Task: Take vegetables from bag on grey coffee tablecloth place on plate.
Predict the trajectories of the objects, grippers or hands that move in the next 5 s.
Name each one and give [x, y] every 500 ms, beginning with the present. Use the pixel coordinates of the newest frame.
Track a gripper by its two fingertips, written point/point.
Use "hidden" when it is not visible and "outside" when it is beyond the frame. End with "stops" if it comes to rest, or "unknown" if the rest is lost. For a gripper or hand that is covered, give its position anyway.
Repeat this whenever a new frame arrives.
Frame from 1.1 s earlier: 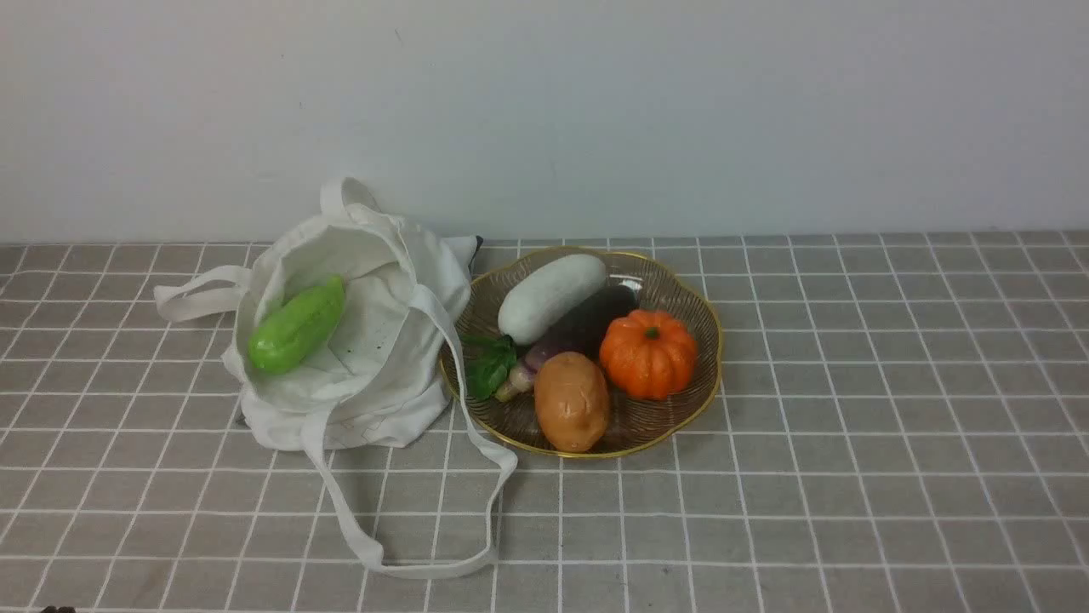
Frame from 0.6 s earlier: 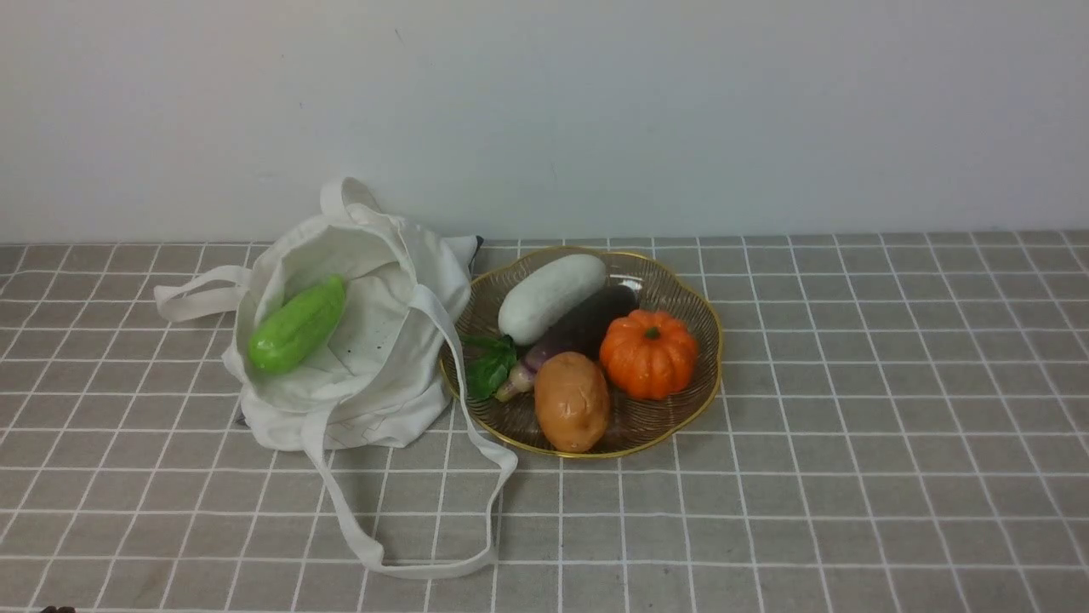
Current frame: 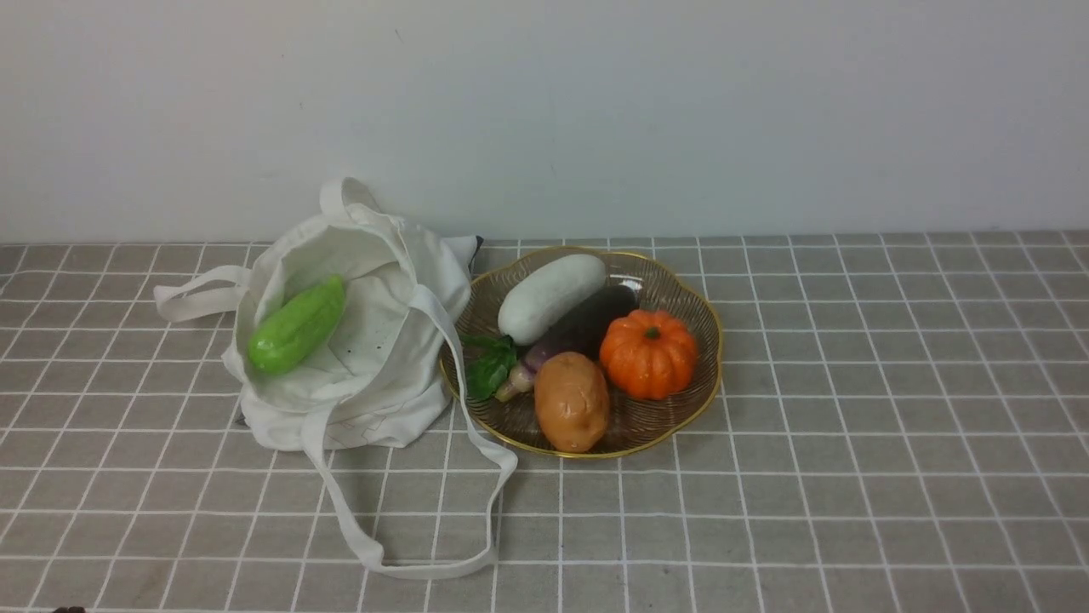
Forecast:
green gourd: [298, 325] [298, 325] [298, 325] [298, 325] [304, 323] [322, 305] [338, 267] [545, 298] [588, 296] [580, 303] [582, 303]
robot's left gripper: outside [117, 574]/[117, 574] [134, 440]/[134, 440] [298, 335]/[301, 336] [268, 307]/[326, 328] [284, 331]/[325, 351] [304, 278]/[351, 299] [538, 318]/[587, 326] [571, 311]/[621, 319] [543, 262]/[616, 276] [384, 71]/[384, 71]

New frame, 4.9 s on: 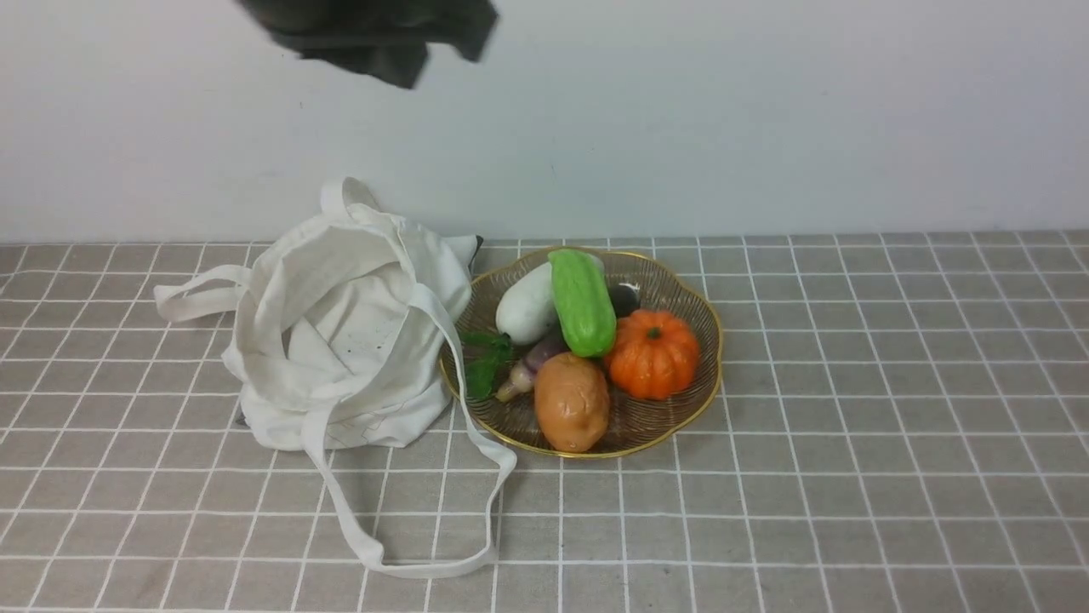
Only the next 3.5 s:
robot's left gripper: [421, 71]/[422, 71] [270, 373]/[270, 373] [246, 506]/[246, 506] [233, 501]/[233, 501] [41, 493]/[41, 493] [29, 605]/[29, 605] outside outside

